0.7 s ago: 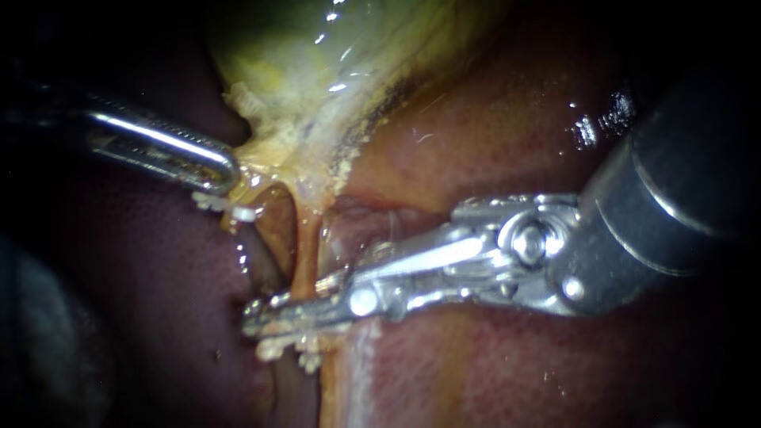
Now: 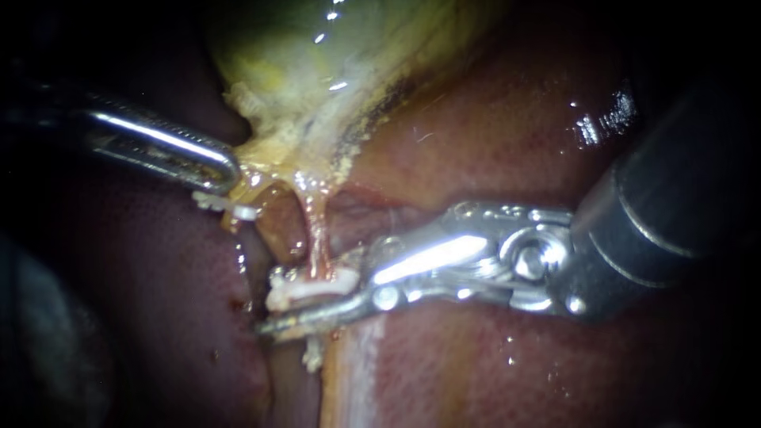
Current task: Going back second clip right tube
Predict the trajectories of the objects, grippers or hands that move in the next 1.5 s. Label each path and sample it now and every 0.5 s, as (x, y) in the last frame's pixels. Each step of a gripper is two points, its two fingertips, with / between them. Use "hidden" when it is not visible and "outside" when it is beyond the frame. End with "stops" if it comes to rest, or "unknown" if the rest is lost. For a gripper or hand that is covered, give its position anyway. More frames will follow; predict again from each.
white surgical clip: (313, 287) (324, 295) (328, 298) (333, 299)
right gripper: (274, 278)/(258, 331) (336, 240)/(325, 317) (405, 212)/(404, 298) (445, 205)/(449, 292)

